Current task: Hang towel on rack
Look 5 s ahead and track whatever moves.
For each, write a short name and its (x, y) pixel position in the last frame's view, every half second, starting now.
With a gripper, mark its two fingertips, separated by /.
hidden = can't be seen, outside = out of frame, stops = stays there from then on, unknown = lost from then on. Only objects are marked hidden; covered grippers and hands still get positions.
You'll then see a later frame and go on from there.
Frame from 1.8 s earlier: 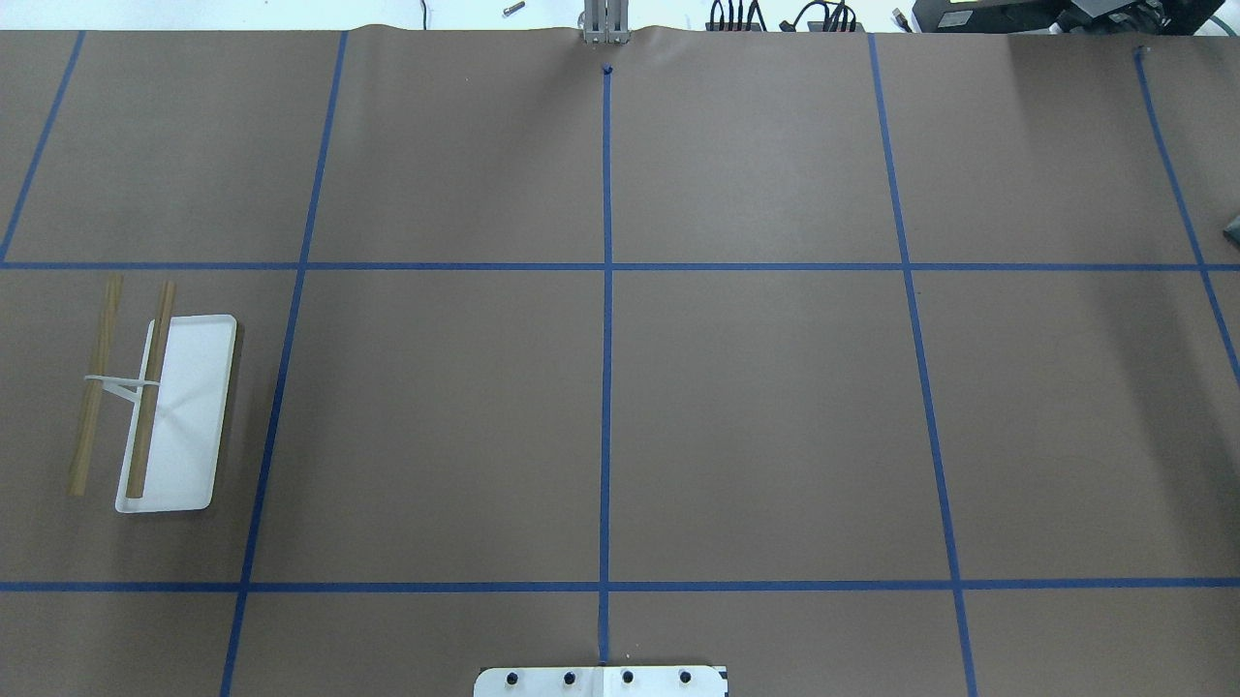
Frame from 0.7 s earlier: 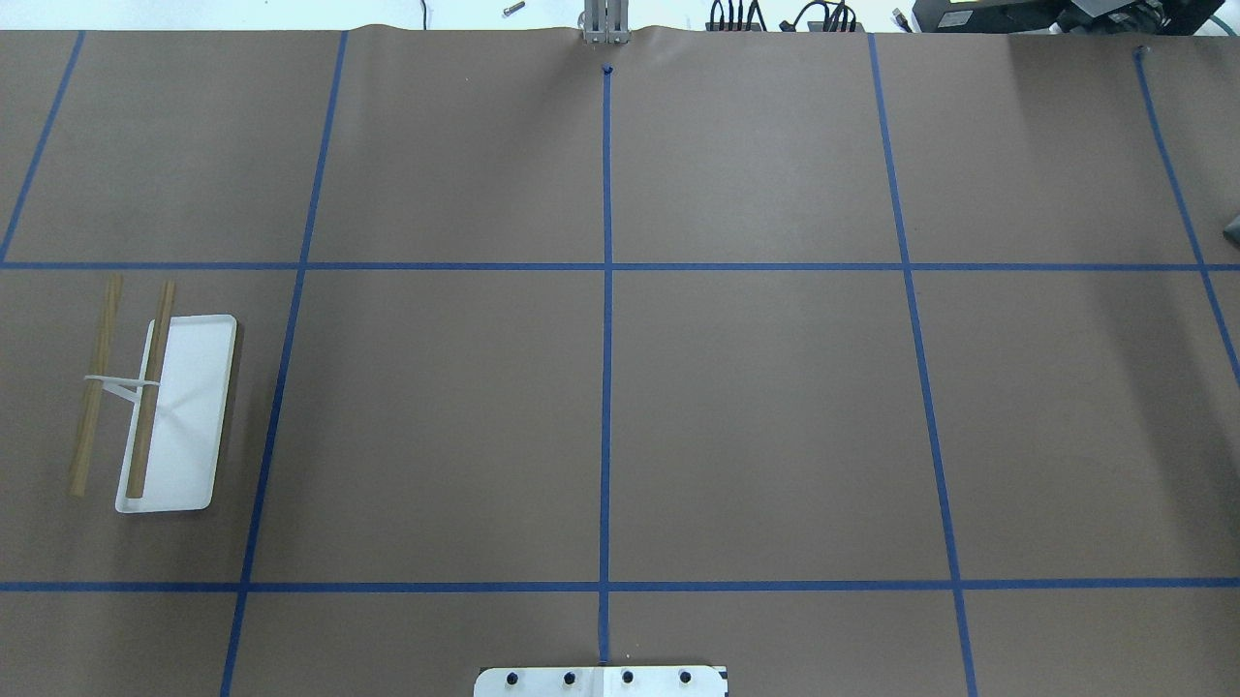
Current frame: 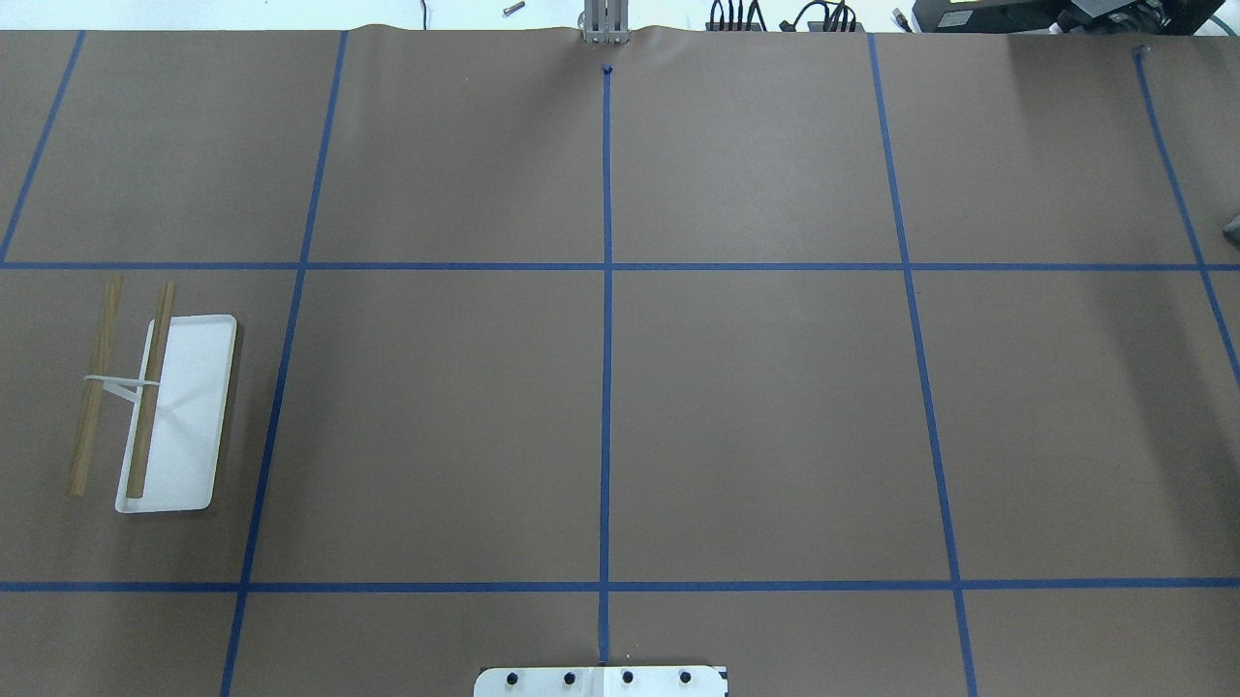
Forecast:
grey towel: (1232, 230) (1232, 230) (1232, 230) (1232, 230) (1232, 230) (1232, 230) (1232, 230) (1232, 230) (1232, 230) (1231, 230) (1185, 167)
robot's left gripper: outside outside outside outside outside outside/(53, 111) (2, 113)/(86, 97) (28, 118)/(111, 102) (30, 119)/(113, 103) (81, 122)/(161, 101) (207, 130)/(281, 102)

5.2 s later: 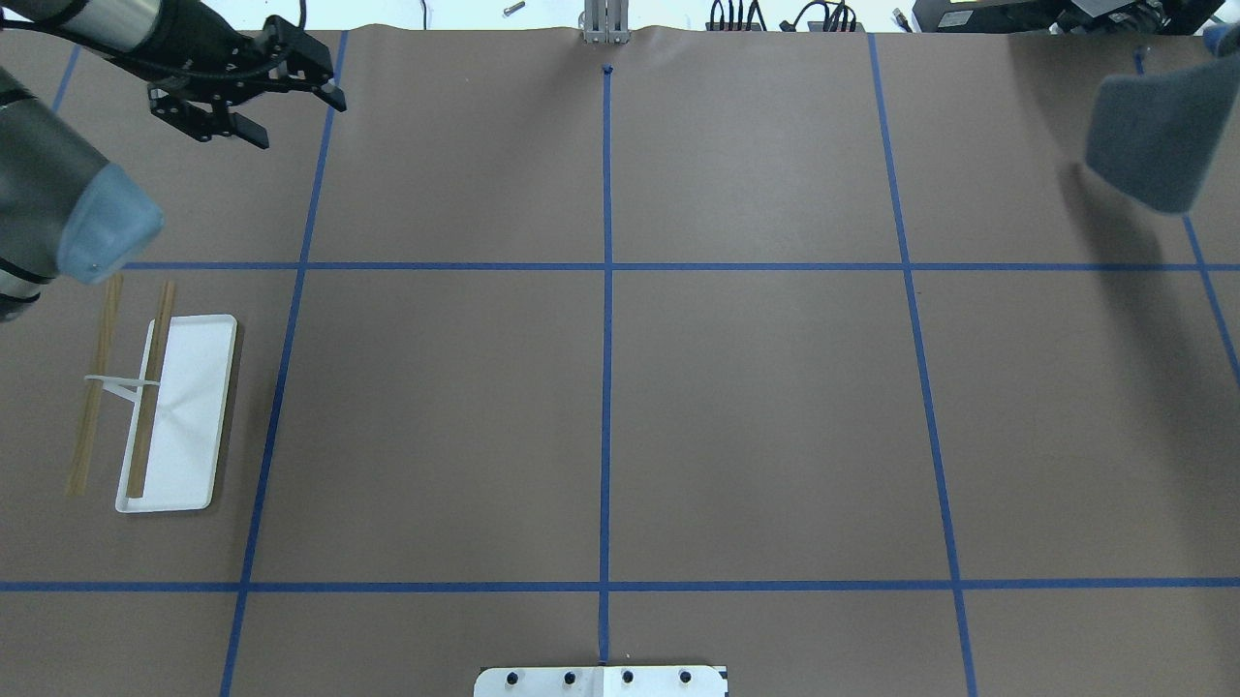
grey towel: (1161, 132) (1004, 101) (841, 169) (708, 247) (697, 289) (686, 298) (694, 298) (699, 298) (702, 304) (694, 295) (646, 272)
robot's left gripper: (266, 139)/(338, 106) (385, 159)/(452, 115) (510, 179)/(572, 122) (582, 189)/(644, 126) (627, 189)/(689, 122) (645, 207)/(706, 144) (657, 210)/(710, 156) (677, 205)/(711, 172) (687, 215)/(713, 190) (697, 211)/(698, 210) (673, 177)/(675, 176)
robot's right gripper: (1228, 54)/(1229, 55) outside (828, 67)/(829, 67) (708, 174)/(709, 174) (699, 212)/(700, 211) (693, 219)/(695, 218) (700, 223)/(702, 222) (701, 224)/(702, 223) (701, 223)/(702, 223) (709, 226)/(710, 225) (733, 246)/(764, 238)

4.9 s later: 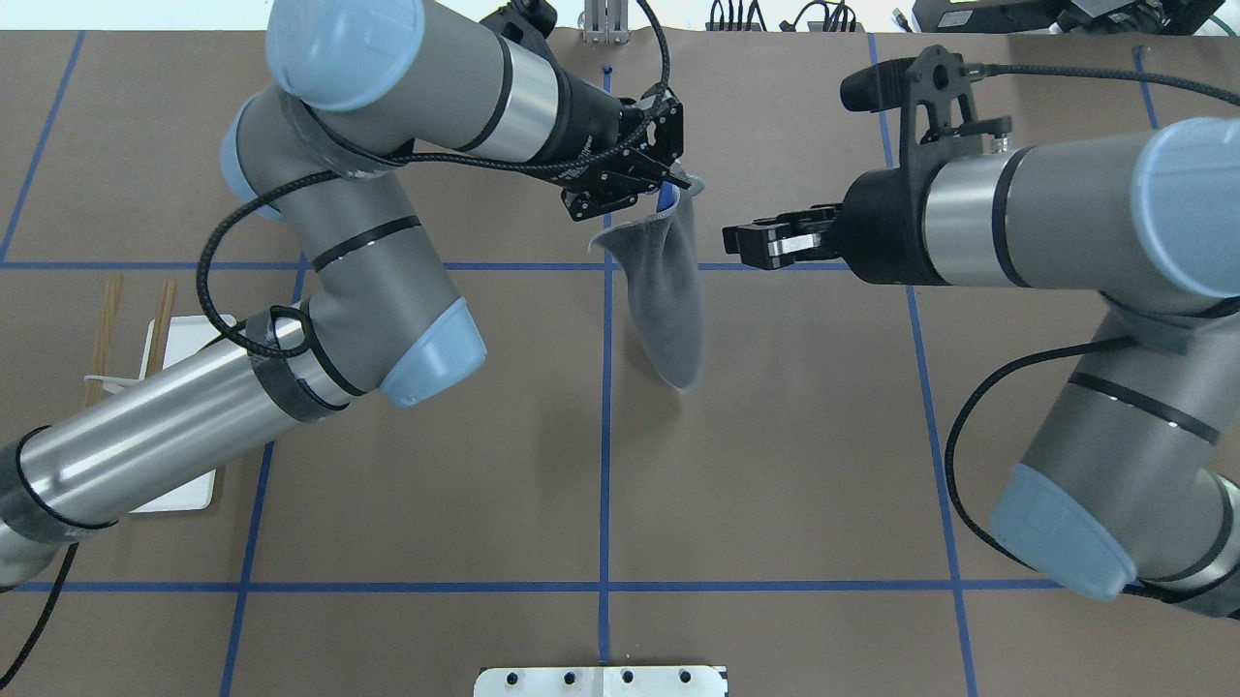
grey towel: (663, 281) (548, 232) (373, 220) (221, 265) (172, 315) (134, 365) (123, 370) (145, 372) stops
robot's left gripper: (682, 185)/(683, 184) (570, 143)/(572, 142) (357, 125)/(358, 124) (170, 176)/(171, 175) (83, 271)/(84, 270) (17, 326)/(17, 325) outside outside outside outside outside
robot's right gripper: (723, 242)/(748, 236) (890, 223)/(966, 213) (1122, 238)/(1216, 209) (1227, 227)/outside outside outside outside outside outside outside outside

